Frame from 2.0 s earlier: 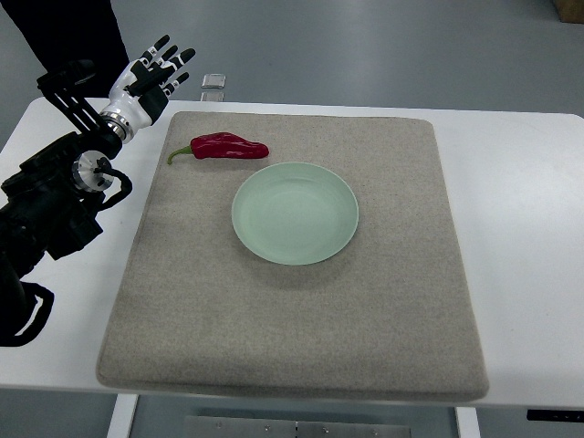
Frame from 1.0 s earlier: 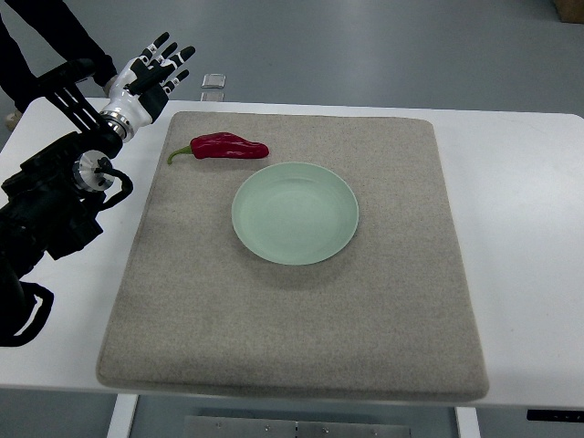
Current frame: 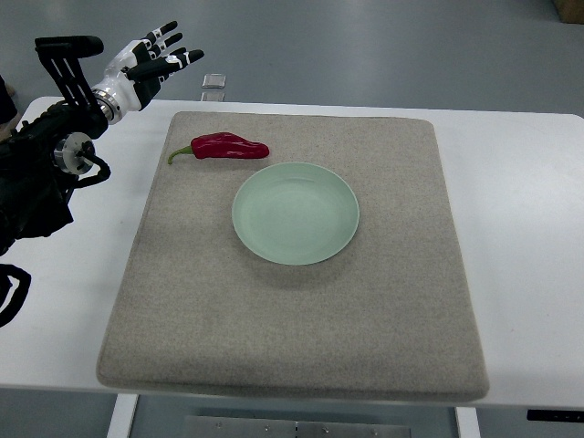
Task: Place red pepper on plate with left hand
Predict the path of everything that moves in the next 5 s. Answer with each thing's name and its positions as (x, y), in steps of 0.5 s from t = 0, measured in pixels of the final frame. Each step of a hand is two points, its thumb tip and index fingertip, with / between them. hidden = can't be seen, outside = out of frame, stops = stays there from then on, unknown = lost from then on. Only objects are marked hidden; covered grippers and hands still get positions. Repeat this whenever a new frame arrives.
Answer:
red pepper: (224, 147) (224, 147) (224, 147) (224, 147) (224, 147) (224, 147) (224, 149) (219, 159) (221, 153) (236, 149) (262, 170)
black and white robot hand: (202, 54)/(175, 24) (217, 89)/(200, 43) (220, 145)/(232, 88) (214, 161)/(237, 105) (215, 168)/(241, 114) (222, 177)/(250, 123) (224, 179)/(251, 134) (225, 174)/(243, 150) (229, 160)/(242, 145) (243, 157)/(256, 142) (267, 178)/(284, 163)

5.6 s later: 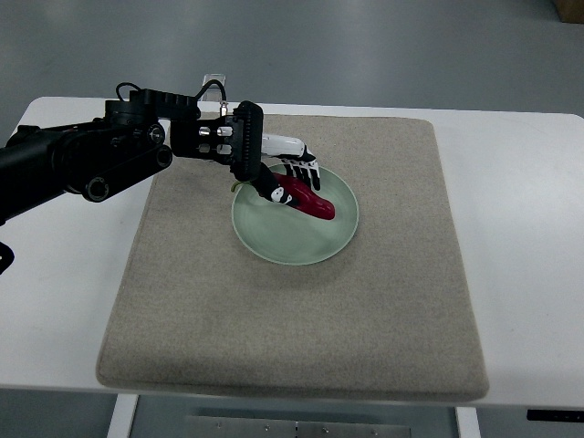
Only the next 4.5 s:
black and white robot hand: (297, 203)/(318, 188) (278, 177)/(300, 144) (258, 150)/(283, 100) (234, 83)/(229, 51) (209, 15)/(175, 1) (197, 24)/(158, 4) (198, 23)/(171, 10) (194, 20)/(172, 6) stops

